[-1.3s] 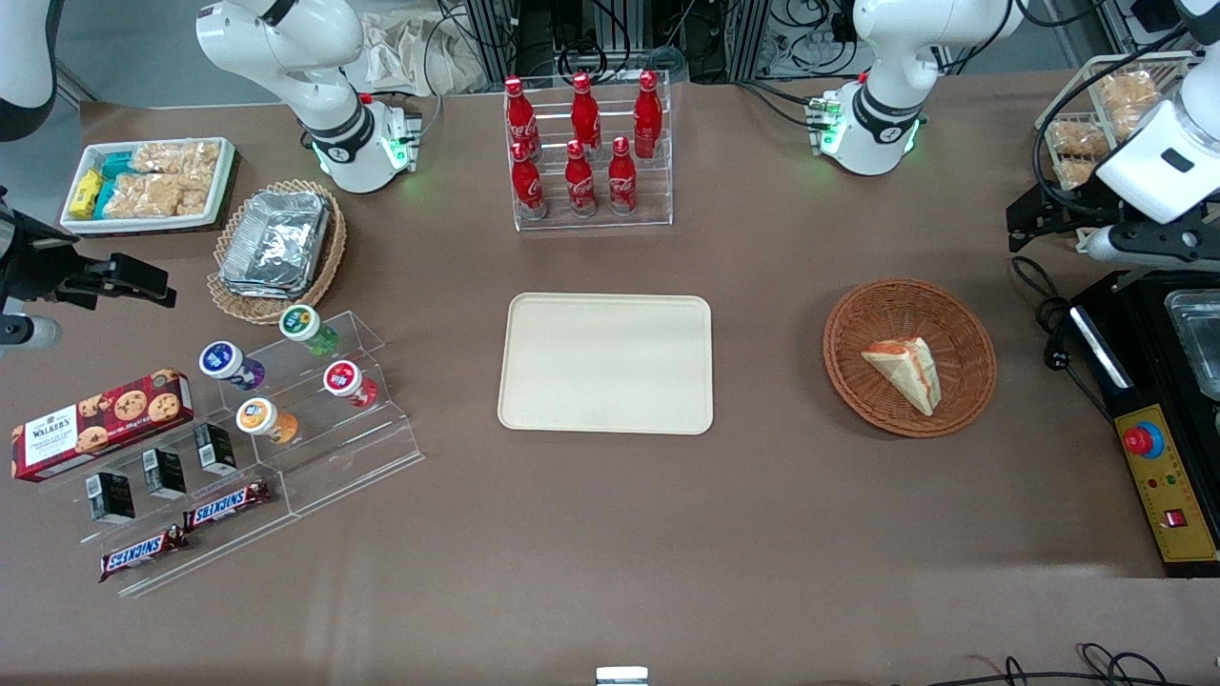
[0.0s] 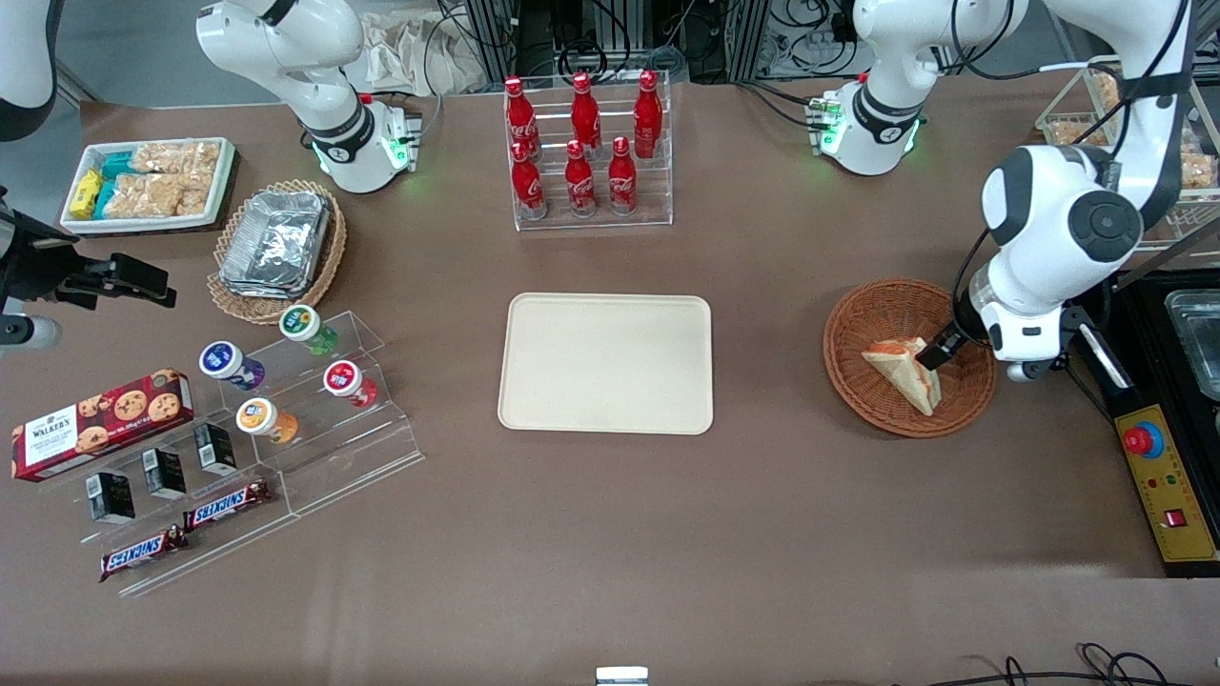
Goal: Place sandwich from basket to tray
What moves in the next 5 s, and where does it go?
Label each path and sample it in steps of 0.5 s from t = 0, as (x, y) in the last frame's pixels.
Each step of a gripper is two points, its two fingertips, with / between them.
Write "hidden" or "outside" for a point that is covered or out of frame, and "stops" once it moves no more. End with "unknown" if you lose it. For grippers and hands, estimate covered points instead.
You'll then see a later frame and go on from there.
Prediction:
triangular sandwich: (907, 370) (907, 370) (909, 368) (921, 369) (942, 339) (792, 347) (724, 364) (684, 379) stops
gripper: (923, 362)/(956, 323) (899, 370)/(924, 332) (900, 362)/(912, 344) (911, 359)/(918, 351) (929, 319)/(942, 312) (791, 304)/(805, 301) (687, 341)/(698, 339) (679, 357)/(693, 355) (660, 364)/(708, 354) (727, 349)/(784, 326) (956, 278)/(1025, 270)

